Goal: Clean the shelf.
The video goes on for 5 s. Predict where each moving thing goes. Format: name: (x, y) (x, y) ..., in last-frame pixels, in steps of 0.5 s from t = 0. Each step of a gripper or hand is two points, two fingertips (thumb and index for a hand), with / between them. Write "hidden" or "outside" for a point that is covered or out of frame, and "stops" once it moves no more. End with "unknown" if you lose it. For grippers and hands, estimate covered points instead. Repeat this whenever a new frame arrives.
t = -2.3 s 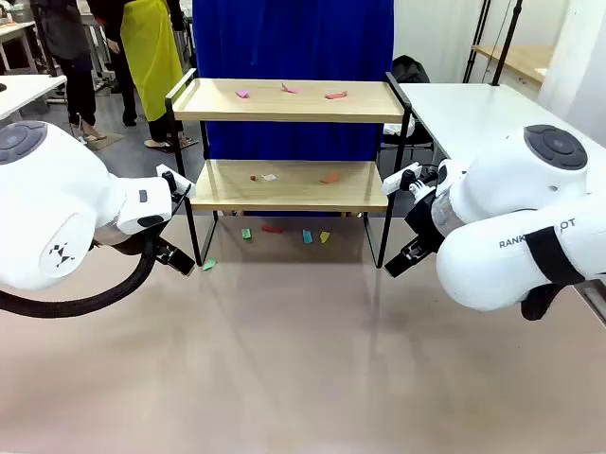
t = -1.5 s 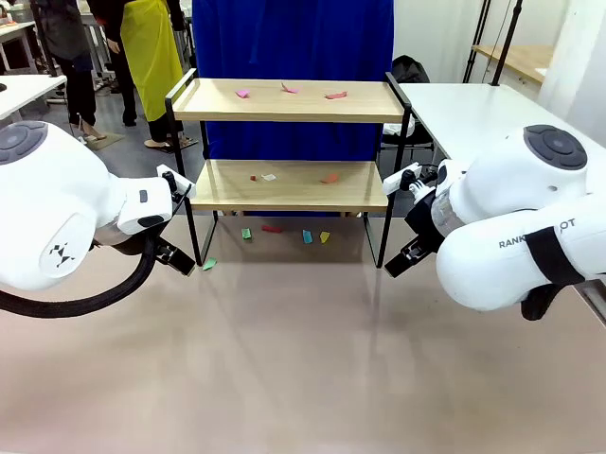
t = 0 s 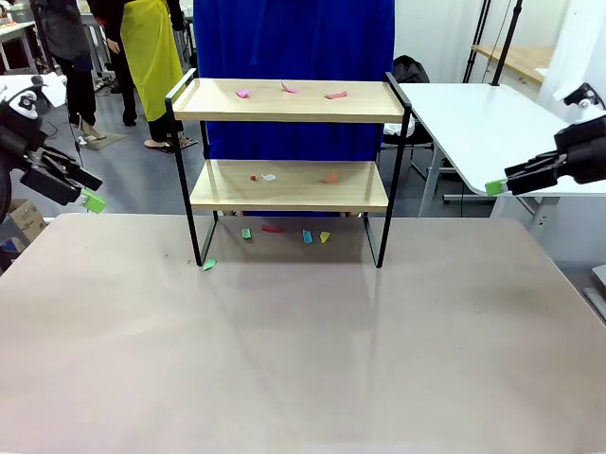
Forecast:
robot's left gripper: (102, 208)/(100, 186) (103, 210)/(102, 187) (103, 201)/(110, 183) (80, 184)/(96, 163) (70, 179)/(83, 153) (62, 174)/(76, 149) (62, 175)/(76, 151) (64, 182)/(77, 158) stops
robot's right gripper: (505, 176)/(487, 189) (500, 173)/(481, 185) (491, 153)/(483, 165) (510, 159)/(506, 177) (522, 154)/(520, 170) (527, 152)/(523, 168) (526, 154)/(523, 170) (527, 158)/(522, 173) (526, 163)/(521, 178) stops

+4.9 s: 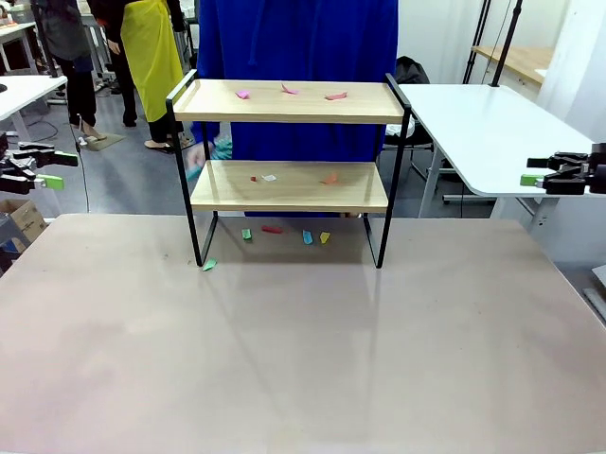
turquoise microfiber duster: (216, 154) (195, 143) (174, 132) (161, 126) (160, 125) (156, 123) (151, 118) stops
hand on the left: (200, 163)/(189, 172) (179, 146)/(170, 157) (159, 129)/(150, 142) (146, 121)/(138, 134) (144, 125)/(136, 139) (140, 126)/(133, 140) (134, 124)/(127, 138) stops
robot's left gripper: (64, 185)/(77, 162) (64, 185)/(77, 162) (64, 185)/(77, 162) (64, 185)/(77, 162) (61, 177)/(72, 155) (28, 104)/(36, 95) (84, 96)/(60, 94) (99, 102)/(71, 103) (120, 110)/(82, 103) (142, 150)/(101, 144) (135, 155)/(115, 152)

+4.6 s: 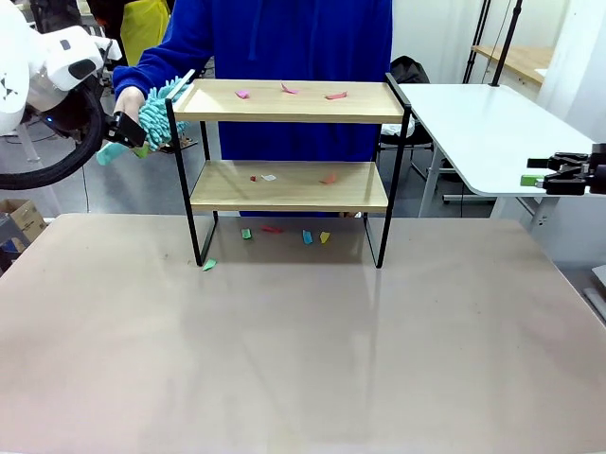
turquoise microfiber duster: (149, 119) (147, 119) (151, 119) (153, 123) (155, 128) (122, 130) (90, 151) (71, 197) (62, 273) (66, 283) (68, 287)
hand on the left: (132, 125)/(125, 138) (130, 126)/(123, 139) (134, 128)/(126, 140) (134, 127)/(126, 140) (133, 124)/(124, 135) outside outside outside outside outside (318, 76)/(325, 74)
robot's left gripper: (143, 154)/(102, 147) (130, 156)/(122, 155) (130, 158)/(117, 156) (122, 158)/(116, 157) (124, 158)/(118, 157) (92, 156)/(86, 154) outside outside outside outside outside

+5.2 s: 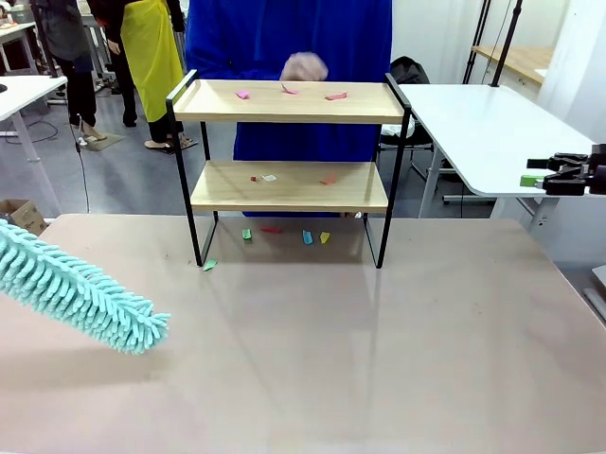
turquoise microfiber duster: (68, 287) (68, 287) (68, 287) (71, 282) (102, 240) (197, 121) (308, 5) (308, 15) (353, 20) (377, 25) (378, 47)
hand on the left: (318, 76)/(325, 74) (330, 80)/(325, 86) (334, 78)/(328, 86) (337, 77)/(331, 85) (333, 74)/(328, 83) (326, 64)/(320, 77) outside outside outside outside outside
robot's left gripper: outside outside outside outside outside outside outside outside (313, 12)/(301, 16) (386, 34)/(375, 39) (388, 58)/(378, 63)

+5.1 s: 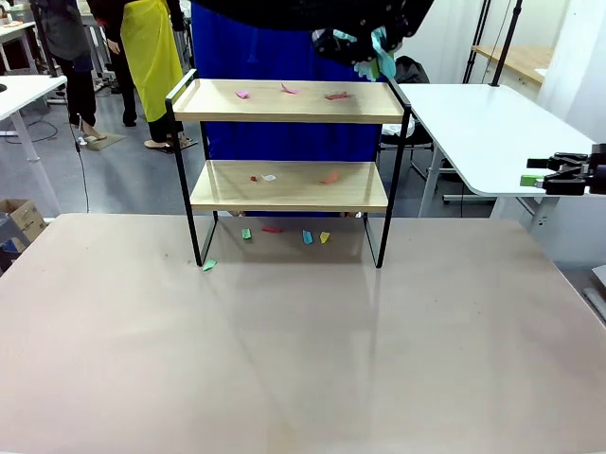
turquoise microfiber duster: (377, 52) (393, 84) (385, 96) (348, 92) (264, 86) (181, 71) (147, 38) (153, 25) (172, 43) (190, 62) (191, 181)
pink paper scrap: (242, 94) (242, 94) (242, 94) (242, 94) hidden hidden (200, 195) stops
folded pink paper scrap: (289, 89) (289, 89) (289, 89) (289, 89) hidden hidden (175, 187) (180, 233) (180, 233) (180, 233) hidden
coral paper scrap: (336, 96) (336, 96) (336, 96) hidden hidden hidden (187, 87) (187, 87) hidden hidden hidden
robot's left gripper: (392, 64)/(382, 69) (410, 106)/(401, 110) (407, 120)/(398, 124) (353, 115)/(344, 117) (268, 111)/(259, 112) (161, 98)/(151, 96) (139, 51)/(128, 49) (146, 46)/(135, 45) outside (81, 64)/(77, 64) (20, 182)/(23, 175)

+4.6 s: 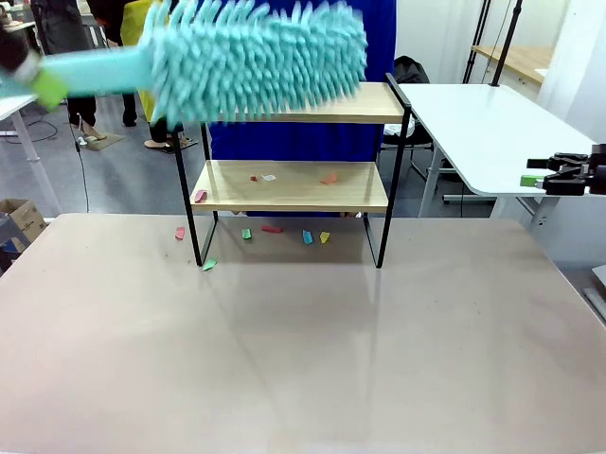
turquoise microfiber duster: (194, 66) (191, 209) (185, 283) (180, 304) (180, 303) (180, 303) (180, 303) (180, 303) (180, 303) (180, 303) (218, 274)
robot's left gripper: (60, 99)/(58, 97) (25, 197)/(28, 189) (54, 268)/(58, 260) (53, 269)/(57, 262) (53, 268)/(56, 261) (53, 268)/(56, 261) (53, 268)/(56, 261) (53, 268)/(56, 261) (53, 268)/(56, 261) (53, 268)/(56, 261) (76, 260)/(78, 253)

